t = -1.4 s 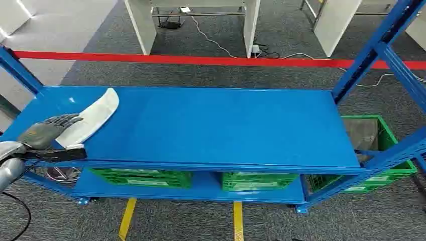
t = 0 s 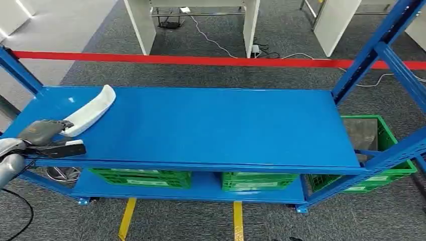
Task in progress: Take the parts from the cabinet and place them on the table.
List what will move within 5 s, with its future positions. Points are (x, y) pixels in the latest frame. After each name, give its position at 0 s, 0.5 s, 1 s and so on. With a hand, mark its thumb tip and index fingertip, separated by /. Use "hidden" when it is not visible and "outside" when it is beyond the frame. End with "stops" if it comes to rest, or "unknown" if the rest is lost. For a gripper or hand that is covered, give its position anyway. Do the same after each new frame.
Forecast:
white curved plastic part: (87, 113) (80, 111) (72, 110) (69, 109) (71, 108) (54, 85) (40, 68) (52, 64) (108, 66) (152, 68) (178, 73)
left robot hand: (71, 138)/(74, 125) (73, 137)/(75, 124) (74, 135)/(75, 124) (76, 133)/(77, 123) (79, 130)/(79, 118) (66, 104)/(62, 92) (55, 89)/(50, 75) (65, 85)/(61, 72) (118, 87)/(115, 75) (158, 91)/(158, 78) (183, 96)/(185, 84)

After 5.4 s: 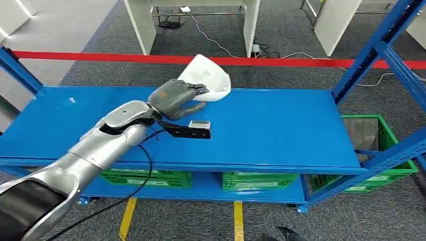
white curved plastic part: (204, 80) (217, 87) (221, 90) (222, 91) (220, 90) (219, 91) (220, 93) (219, 93) (218, 93) (217, 93) (216, 91)
left robot hand: (206, 104)/(209, 91) (217, 113)/(221, 100) (220, 116)/(225, 102) (222, 117)/(226, 104) (220, 115)/(224, 103) (219, 117)/(224, 104) (220, 118)/(224, 105) (220, 118)/(224, 105) (219, 118)/(223, 105) stops
right robot hand: (275, 236)/(277, 226) (273, 234)/(274, 224) (273, 234)/(274, 223) (272, 233)/(273, 222) (270, 232)/(271, 222) (271, 232)/(272, 221) stops

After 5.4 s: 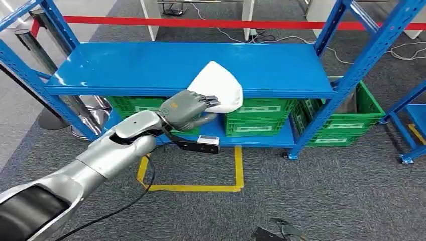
white curved plastic part: (215, 89) (214, 89) (212, 89) (210, 88) (208, 88) (207, 87) (207, 89) (206, 88) (204, 85) (201, 82) (198, 79)
left robot hand: (216, 115)/(220, 103) (215, 115)/(219, 104) (213, 115)/(217, 103) (212, 115)/(216, 103) (210, 114)/(214, 102) (208, 114)/(212, 102) (208, 115)/(213, 103) (208, 114)/(212, 102) (205, 111)/(210, 99) (203, 107)/(207, 95) (200, 105)/(203, 92)

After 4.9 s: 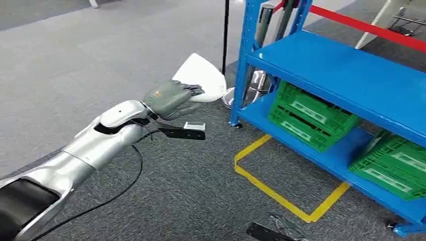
white curved plastic part: (199, 79) (195, 80) (194, 81) (193, 86) (192, 92) (189, 94) (186, 96) (189, 96) (192, 94) (193, 93) (193, 91)
left robot hand: (201, 105)/(204, 92) (196, 105)/(200, 93) (196, 105)/(199, 93) (196, 111)/(199, 99) (195, 116)/(198, 104) (192, 118)/(196, 106) (190, 120)/(193, 108) (192, 120)/(196, 107) (195, 119)/(200, 106) (196, 117)/(201, 104) (196, 114)/(201, 101)
right robot hand: (266, 225)/(269, 214) (272, 226)/(275, 215) (268, 226)/(271, 216) (268, 227)/(271, 216) (267, 229)/(271, 218) (260, 233)/(268, 220) (253, 238)/(265, 223) (255, 238)/(267, 223) (258, 237)/(271, 223) (262, 235)/(274, 221) (267, 232)/(278, 218)

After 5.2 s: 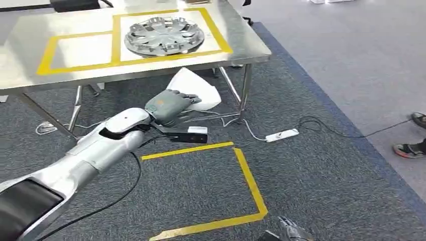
white curved plastic part: (193, 90) (188, 90) (184, 89) (182, 88) (182, 88) (184, 88) (187, 88) (189, 89) (185, 88) (182, 87) (179, 87)
left robot hand: (196, 113)/(201, 100) (190, 113)/(196, 100) (187, 112)/(193, 100) (186, 111)/(192, 99) (186, 110)/(192, 98) (187, 110)/(193, 98) (189, 110)/(196, 98) (190, 111)/(197, 99) (188, 110)/(195, 98) (185, 109)/(192, 96) (182, 109)/(190, 96)
right robot hand: (269, 231)/(279, 217) (269, 229)/(279, 213) (270, 227)/(281, 212) (272, 226)/(283, 212) (271, 225)/(282, 211) (272, 225)/(283, 210) (276, 225)/(287, 211) (279, 225)/(290, 211) (278, 225)/(290, 211) (277, 225)/(289, 211) (275, 225)/(287, 212)

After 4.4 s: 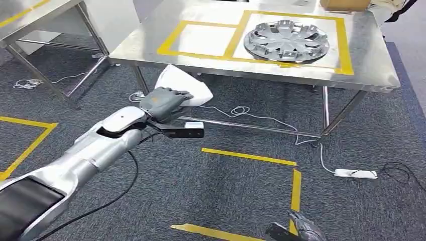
white curved plastic part: (182, 87) (180, 87) (177, 87) (178, 89) (176, 89) (178, 88) (175, 89) (171, 91) (173, 95) (168, 92) (172, 92)
left robot hand: (186, 109)/(193, 97) (183, 109)/(190, 96) (180, 109)/(188, 96) (182, 110)/(189, 98) (180, 109)/(186, 98) (181, 109)/(188, 98) (179, 110)/(185, 98) (176, 111)/(182, 99) stops

